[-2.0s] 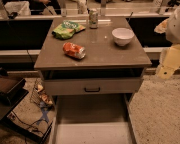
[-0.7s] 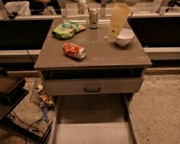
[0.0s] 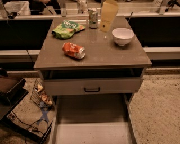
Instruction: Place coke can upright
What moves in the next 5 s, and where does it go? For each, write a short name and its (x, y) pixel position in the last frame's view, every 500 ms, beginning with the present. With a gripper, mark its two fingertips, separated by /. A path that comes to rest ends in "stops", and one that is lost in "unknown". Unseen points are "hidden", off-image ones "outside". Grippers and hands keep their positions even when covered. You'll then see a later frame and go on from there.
robot gripper: (103, 34)/(109, 0) (92, 34)/(106, 2) (81, 36)/(102, 8) (72, 40)/(97, 15) (68, 48)/(93, 25) (65, 51)/(88, 31) (62, 52)/(85, 34) (62, 55)/(85, 38) (64, 56)/(84, 41) (66, 56)/(82, 42) (68, 56)/(79, 44)

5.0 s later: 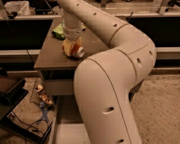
red coke can: (73, 50) (73, 50) (73, 50) (73, 50) (79, 40) (87, 30) (93, 25) (92, 28) (90, 29) (87, 30) (84, 30)
robot gripper: (68, 56)/(79, 44) (68, 56)/(79, 44) (68, 56)/(79, 44) (68, 56)/(79, 44) (73, 47)/(84, 35) (79, 35)/(91, 25) (84, 30)/(94, 20) (82, 30)/(91, 21) (80, 31)/(88, 22) (78, 32)/(87, 24) (75, 32)/(85, 25)

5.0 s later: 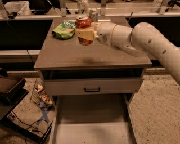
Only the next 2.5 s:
red coke can: (84, 30) (77, 39) (72, 42) (70, 45) (71, 46) (71, 46)
robot gripper: (75, 32)/(85, 25) (68, 40)/(79, 32) (64, 44)/(75, 36) (62, 47)/(73, 38) (63, 47)/(74, 40) (63, 47)/(74, 40)

